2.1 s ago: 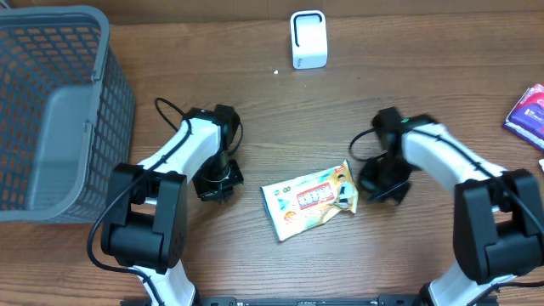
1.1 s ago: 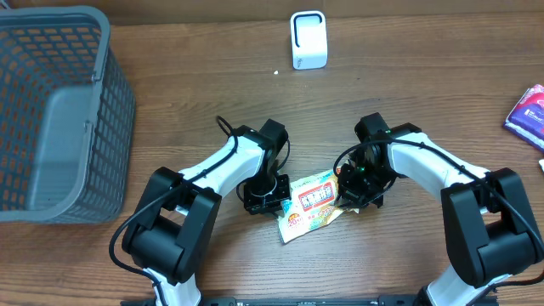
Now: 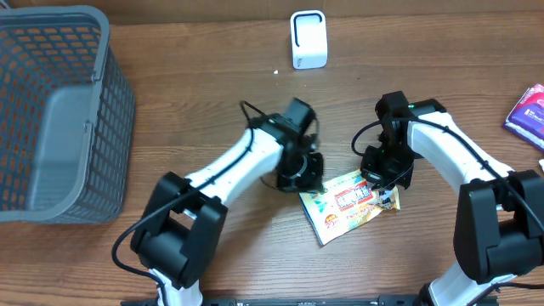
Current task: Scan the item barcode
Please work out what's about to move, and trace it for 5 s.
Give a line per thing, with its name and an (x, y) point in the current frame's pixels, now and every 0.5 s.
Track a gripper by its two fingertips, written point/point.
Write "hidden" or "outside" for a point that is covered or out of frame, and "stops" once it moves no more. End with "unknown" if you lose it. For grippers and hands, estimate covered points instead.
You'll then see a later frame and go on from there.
yellow and white printed packet: (348, 204) (345, 201) (342, 198) (343, 196) (346, 194) (352, 186) (361, 167) (364, 108) (365, 108) (364, 108) (357, 108)
robot's left gripper: (319, 190)/(319, 189) (326, 210)/(326, 210) (275, 182)/(275, 182) (273, 156)/(276, 155) (272, 157)/(276, 156) (271, 157)/(276, 156) (284, 157)/(284, 157) (293, 157)/(294, 157) stops
robot's right gripper: (368, 191)/(371, 192) (368, 189)/(374, 191) (365, 186)/(391, 195) (354, 168)/(389, 183) (358, 157)/(371, 163) (356, 154)/(366, 159) (375, 127)/(375, 127) (371, 106)/(371, 106) (381, 61)/(381, 61) (386, 103)/(386, 103) (392, 83)/(392, 83)

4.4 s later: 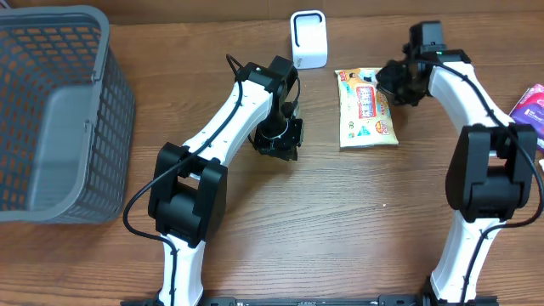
yellow and white printed packet: (366, 108) (358, 108) (354, 110) (358, 120) (364, 133) (366, 139) (343, 140) (336, 139) (343, 141) (362, 145) (369, 148)
robot's left gripper: (291, 158)/(293, 158) (291, 158)/(294, 157) (291, 158)/(293, 158) (292, 157)/(293, 157) (342, 123)/(342, 123) (322, 149)/(322, 149) (282, 137)/(283, 137) (323, 116)/(323, 116) (321, 138)/(322, 138) (269, 132)/(269, 132) (296, 128)/(332, 119)
robot's right gripper: (382, 95)/(382, 95) (394, 112)/(394, 112) (371, 105)/(371, 105) (379, 138)/(379, 138) (384, 121)/(384, 121) (381, 118)/(382, 118) (374, 142)/(374, 142) (358, 118)/(358, 118) (351, 137)/(351, 137) (397, 151)/(397, 151) (401, 117)/(437, 137)

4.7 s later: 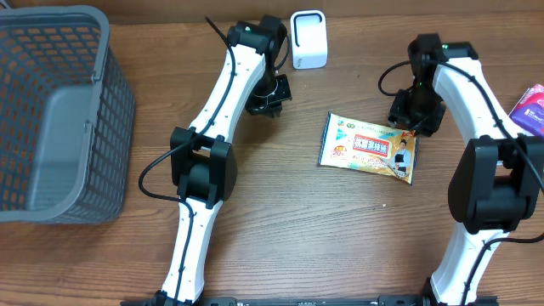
yellow and white printed packet: (369, 147) (369, 148) (370, 149) (369, 151) (367, 152) (366, 152) (359, 149) (370, 131) (387, 122) (381, 132) (375, 142)
robot's left gripper: (277, 115)/(277, 115) (316, 146)/(350, 139) (331, 144)/(345, 141) (334, 146)/(334, 146) (289, 117)/(289, 117) (272, 116)/(311, 109) (259, 114)/(297, 105) (259, 115)/(297, 105) (259, 115)/(297, 105) (265, 116)/(277, 113) (330, 129)/(330, 129)
robot's right gripper: (392, 129)/(415, 137) (412, 119)/(447, 141) (407, 126)/(440, 147) (394, 151)/(423, 170) (401, 126)/(434, 147) (388, 145)/(420, 163) (382, 153)/(391, 160) (399, 139)/(399, 139) (403, 128)/(403, 128) (397, 139)/(397, 139) (395, 123)/(395, 123)

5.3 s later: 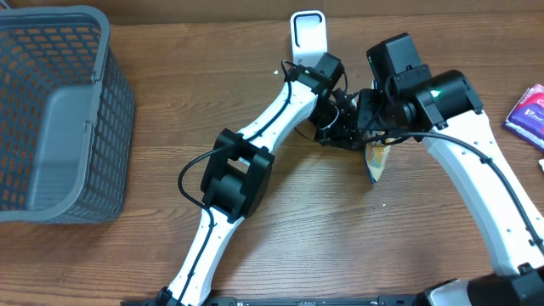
yellow and white printed packet: (378, 144) (354, 148) (337, 144) (328, 150) (328, 150) (328, 150) (323, 151) (323, 151) (331, 152) (342, 152) (343, 152)
robot's left gripper: (362, 146)/(362, 146) (341, 146)/(342, 146) (262, 95)/(263, 95) (238, 85)/(267, 78) (304, 125)/(304, 125) (315, 156)/(315, 156) (279, 136)/(279, 136) (260, 130)/(298, 124) (281, 147)/(306, 140) (303, 144)/(304, 144) (298, 147)/(329, 135)
robot's right gripper: (371, 120)/(371, 120) (344, 125)/(344, 125) (316, 126)/(316, 126) (290, 132)/(324, 137) (343, 138)/(345, 138) (358, 155)/(359, 155) (379, 151)/(398, 159) (359, 126)/(394, 137) (399, 122)/(432, 141) (398, 123)/(430, 142) (381, 148)/(390, 157)

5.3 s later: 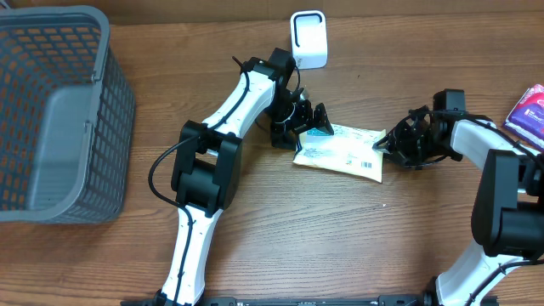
yellow and white printed packet: (340, 151) (333, 151) (288, 122) (254, 104) (267, 119) (286, 128) (286, 128) (286, 128) (286, 123) (290, 93) (293, 64)
robot's left gripper: (298, 147)/(330, 134) (311, 142)/(311, 142) (274, 100)/(274, 100) (226, 66)/(226, 66) (289, 119)/(290, 120) (292, 109)/(316, 107) (207, 82)/(241, 68) (191, 85)/(230, 70) (189, 87)/(228, 72) stops
robot's right gripper: (371, 150)/(378, 156) (370, 154)/(375, 159) (392, 139)/(411, 147) (392, 138)/(413, 147) (391, 137)/(413, 145) (380, 127)/(402, 136) (297, 102)/(327, 81) (277, 147)/(293, 116) (276, 148)/(290, 121) (280, 134)/(287, 122) (289, 107)/(289, 107)

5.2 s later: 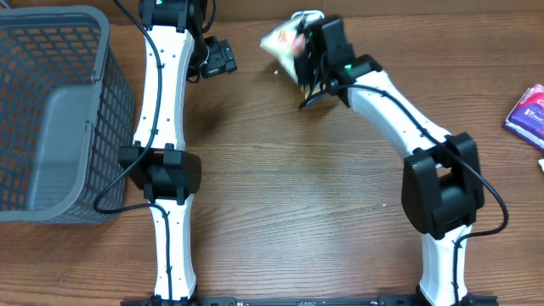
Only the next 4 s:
yellow and white printed packet: (294, 53) (309, 24) (310, 34) (400, 38) (524, 92) hidden hidden hidden hidden
robot's right gripper: (303, 62)/(303, 62) (314, 24)/(314, 24) (318, 36)/(318, 36) (408, 2)/(408, 2) outside outside outside outside outside

